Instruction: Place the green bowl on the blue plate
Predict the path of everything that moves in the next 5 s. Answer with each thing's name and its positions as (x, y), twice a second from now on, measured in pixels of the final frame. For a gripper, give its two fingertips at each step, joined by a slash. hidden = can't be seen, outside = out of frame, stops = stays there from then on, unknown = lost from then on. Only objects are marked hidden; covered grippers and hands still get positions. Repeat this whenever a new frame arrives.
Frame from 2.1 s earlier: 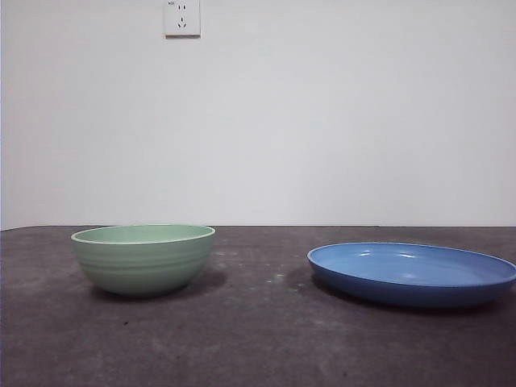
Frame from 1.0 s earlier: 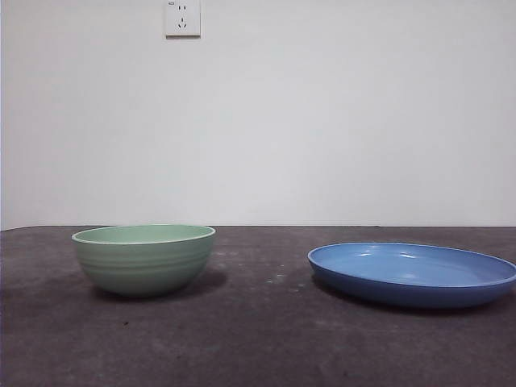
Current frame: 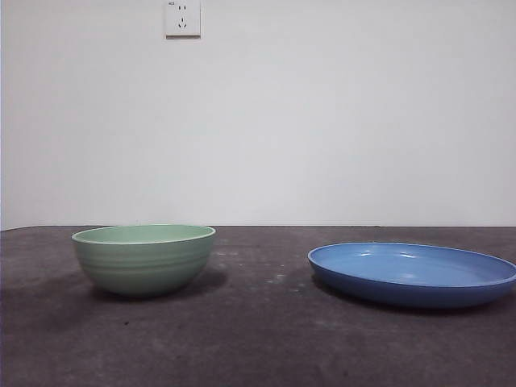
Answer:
green bowl: (143, 260) (143, 260) (143, 260) (143, 260) (143, 260) (145, 259) (164, 233) (229, 166) (317, 144) (373, 193) (396, 242)
left gripper: outside (5, 60)/(26, 31) (36, 111)/(80, 88) (69, 195)/(113, 186) (80, 239)/(119, 232) (87, 255)/(111, 251) (114, 229)/(122, 227) (176, 163)/(184, 160) (262, 151)/(269, 147) (315, 199)/(321, 196) (335, 244)/(343, 240)

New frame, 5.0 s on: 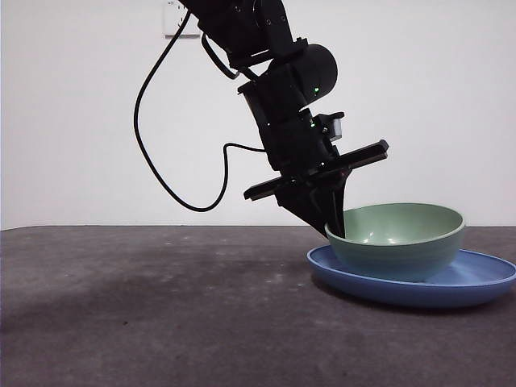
left gripper: (335, 244)/(343, 240) (334, 247)/(344, 243) (325, 236)/(355, 226) (289, 150)/(318, 140) (218, 53)/(247, 37) (147, 39)/(176, 15) (112, 29)/(138, 2) (103, 27)/(127, 0) stops
right gripper: outside outside outside outside outside outside outside outside outside (500, 185)/(513, 199) (474, 259)/(504, 269)

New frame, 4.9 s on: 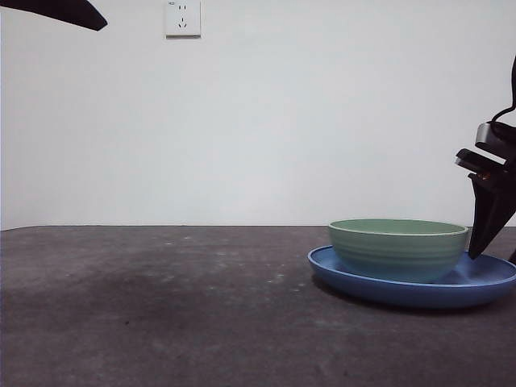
green bowl: (397, 252) (395, 245) (372, 182) (282, 192) (245, 227) (246, 248) stops
blue plate: (412, 275) (410, 268) (385, 204) (291, 216) (252, 251) (255, 271) stops
left gripper: (103, 27)/(127, 0) (103, 27)/(127, 0) (103, 27)/(127, 0) (103, 27)/(127, 0) (103, 27)/(127, 0) (102, 28)/(127, 0) (101, 29)/(126, 0) (102, 28)/(126, 0) (102, 28)/(126, 0) (103, 21)/(120, 1) (106, 10)/(112, 3)
right gripper: (472, 257)/(506, 268) (485, 267)/(493, 269) (459, 203)/(466, 207) (371, 214)/(379, 218) (333, 248)/(341, 250) (333, 259)/(352, 268) (347, 188)/(379, 208) (399, 75)/(430, 104) (444, 32)/(475, 73) (453, 31)/(473, 59) (456, 40)/(463, 48)

